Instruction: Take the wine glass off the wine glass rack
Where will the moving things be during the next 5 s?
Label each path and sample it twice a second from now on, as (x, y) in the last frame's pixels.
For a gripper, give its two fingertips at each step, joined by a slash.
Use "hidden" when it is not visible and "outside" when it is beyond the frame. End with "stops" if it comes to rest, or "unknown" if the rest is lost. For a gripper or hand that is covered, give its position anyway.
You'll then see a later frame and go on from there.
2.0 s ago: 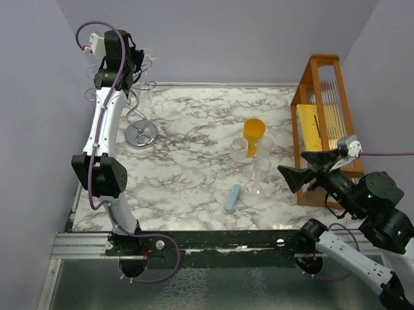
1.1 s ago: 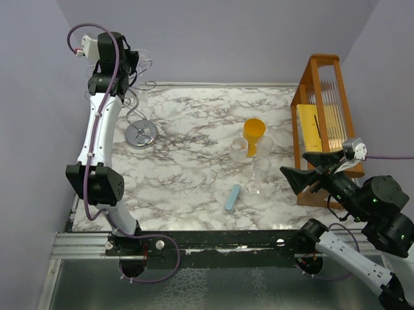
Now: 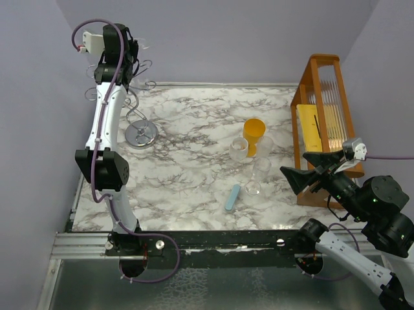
clear champagne flute: (140, 71) (160, 66) (188, 77) (196, 97) (205, 118) (211, 129) (215, 135) (219, 141) (223, 144) (225, 146) (227, 148)
robot's left gripper: (132, 44)/(132, 43) (152, 37)/(152, 36) (179, 52)/(180, 51) (194, 84)/(193, 83) (176, 110)/(175, 109) (172, 114)/(171, 113) (169, 119)/(167, 118) (172, 120)/(164, 120) (181, 124)/(163, 124) (150, 124)/(148, 120) (137, 128)/(143, 121)
robot's right gripper: (282, 165)/(303, 152) (282, 165)/(303, 153) (268, 167)/(284, 153) (247, 160)/(258, 148) (232, 152)/(240, 147) (232, 147)/(235, 140) (237, 149)/(236, 144) (246, 155)/(245, 154) (263, 154)/(263, 152) (261, 138)/(262, 137) (244, 152)/(245, 151)

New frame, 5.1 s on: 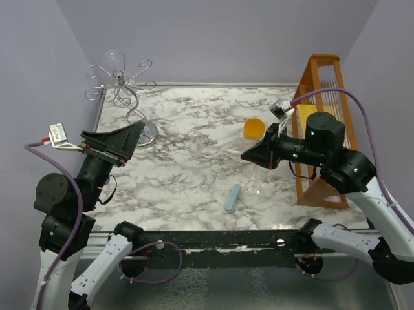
clear champagne flute: (228, 149) (217, 172) (223, 172) (227, 170) stops
robot's left gripper: (137, 128)/(143, 121) (137, 130)/(144, 122) (136, 131)/(143, 123) (135, 132)/(142, 123) (133, 132)/(140, 124) (133, 134)/(141, 125) (142, 128)/(154, 117) (147, 103)/(166, 89) (129, 66)/(149, 51) (99, 64)/(112, 47) (104, 59)/(109, 46)
robot's right gripper: (242, 155)/(243, 154) (234, 169)/(235, 169) (230, 168)/(232, 167) (229, 170)/(231, 169) (223, 168)/(229, 164) (217, 165)/(235, 151) (231, 161)/(251, 144) (251, 158)/(272, 139) (250, 165)/(269, 145) (256, 166)/(275, 145) (255, 167)/(274, 146)

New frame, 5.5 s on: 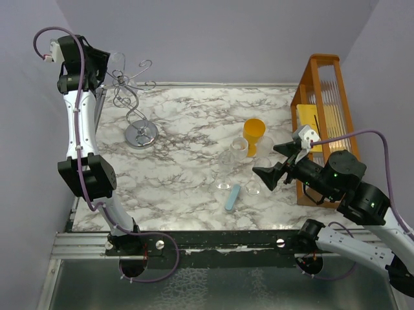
clear wide wine glass: (122, 77) (122, 77) (122, 77) (121, 77) (120, 77) (119, 72) (118, 71) (117, 73) (115, 72) (110, 61) (115, 51)
robot's left gripper: (105, 66)/(107, 54) (105, 64)/(107, 54) (109, 66)/(110, 57) (108, 63)/(109, 57) (107, 56)/(107, 55) (110, 50)/(110, 48) (115, 50)/(115, 49) (114, 50)/(114, 49) (104, 52)/(104, 51) (98, 39)/(98, 37) (103, 31)/(103, 30)

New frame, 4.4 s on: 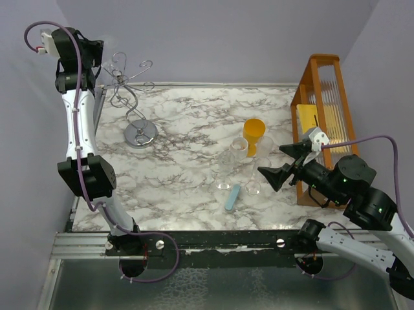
clear wide wine glass: (110, 63) (111, 54) (133, 42) (163, 38) (179, 54) (187, 88) (193, 107) (196, 113) (200, 117) (204, 118) (218, 120)
robot's left gripper: (100, 42)/(100, 41) (100, 34)/(100, 33) (122, 21)/(122, 20) (155, 17)/(155, 16) (153, 49)/(152, 49) (159, 86)/(158, 86) (159, 99)/(158, 99) (160, 104)/(159, 104) (160, 106)/(158, 106) (156, 108)/(155, 108) (156, 109)/(155, 110)
robot's right gripper: (258, 166)/(279, 146) (260, 166)/(280, 146) (260, 165)/(280, 146) (255, 168)/(272, 149) (235, 165)/(251, 154) (223, 136)/(239, 125) (218, 122)/(232, 112) (232, 124)/(225, 112) (238, 126)/(225, 119) (241, 130)/(229, 125) (233, 127)/(231, 126)

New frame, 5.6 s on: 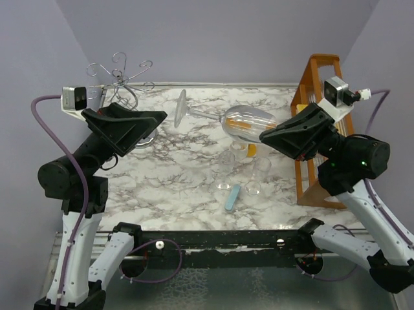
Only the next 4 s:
clear wide wine glass: (234, 121) (222, 143) (210, 165) (202, 183) (209, 188) stops
robot's left gripper: (165, 110)/(155, 115) (139, 113)/(148, 111) (125, 114)/(140, 110) (123, 117)/(140, 113) (120, 119)/(137, 115) (115, 120)/(133, 116) (114, 121)/(132, 117) (112, 122)/(132, 117) (88, 93)/(114, 88)
robot's right gripper: (261, 134)/(260, 132) (254, 137)/(254, 135) (226, 151)/(226, 150) (206, 185)/(207, 184) (208, 192)/(209, 191) (210, 192)/(211, 190) (201, 192)/(213, 177) (205, 159)/(226, 140) (282, 104)/(312, 88)

